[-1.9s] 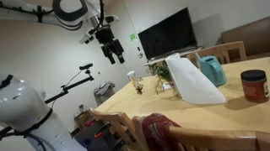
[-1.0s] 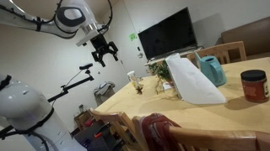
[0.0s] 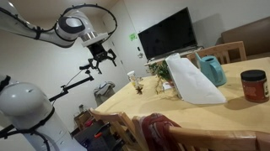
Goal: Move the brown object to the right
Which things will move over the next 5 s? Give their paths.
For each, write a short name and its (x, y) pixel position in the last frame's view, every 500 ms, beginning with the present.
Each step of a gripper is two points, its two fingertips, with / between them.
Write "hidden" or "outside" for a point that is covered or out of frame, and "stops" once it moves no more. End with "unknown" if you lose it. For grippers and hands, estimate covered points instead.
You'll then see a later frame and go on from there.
gripper: (116, 66)/(103, 73) (116, 66)/(103, 73) (112, 65)/(101, 71) (118, 58)/(110, 63) (119, 58)/(112, 62) (121, 62)/(116, 68) (118, 69)/(116, 75) (118, 69)/(117, 75) (120, 70)/(119, 76) (127, 70)/(124, 75) (128, 70)/(125, 75)

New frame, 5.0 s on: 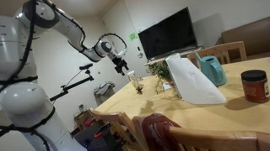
gripper: (128, 70)/(125, 75) (132, 69)/(129, 74) (132, 69)/(129, 74) (134, 72)/(131, 76) (136, 75)/(133, 79) (137, 76)/(134, 80) (137, 76)/(134, 80) (136, 79)/(134, 83) (137, 80)/(135, 84) (138, 80)/(137, 83) (138, 81)/(137, 83)

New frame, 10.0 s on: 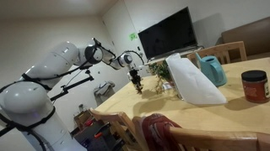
small brown toy figure: (139, 90) (139, 90) (139, 90) (139, 90) (139, 90) (139, 90) (139, 90) (139, 89) (137, 85) (136, 82) (135, 80)
gripper: (140, 86)/(138, 87) (143, 87)/(141, 89) (143, 87)/(141, 89) (144, 87)/(142, 89) (144, 87)/(142, 88) (144, 87)/(143, 88) (143, 88)/(143, 88) (143, 88)/(143, 88) (143, 87)/(143, 87) (139, 78)/(139, 79) (139, 77)/(139, 77)

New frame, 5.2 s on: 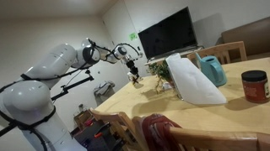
small brown toy figure: (135, 80) (137, 82) (141, 85) (142, 87) (143, 88) stops
gripper: (139, 77)/(138, 77) (140, 79)/(140, 79) (144, 82)/(144, 82) (145, 83)/(145, 83) (146, 84)/(146, 84) (147, 85)/(146, 85) (146, 83)/(146, 83) (145, 79)/(145, 79) (147, 79)/(147, 79) (151, 80)/(151, 80) (152, 82)/(152, 82)

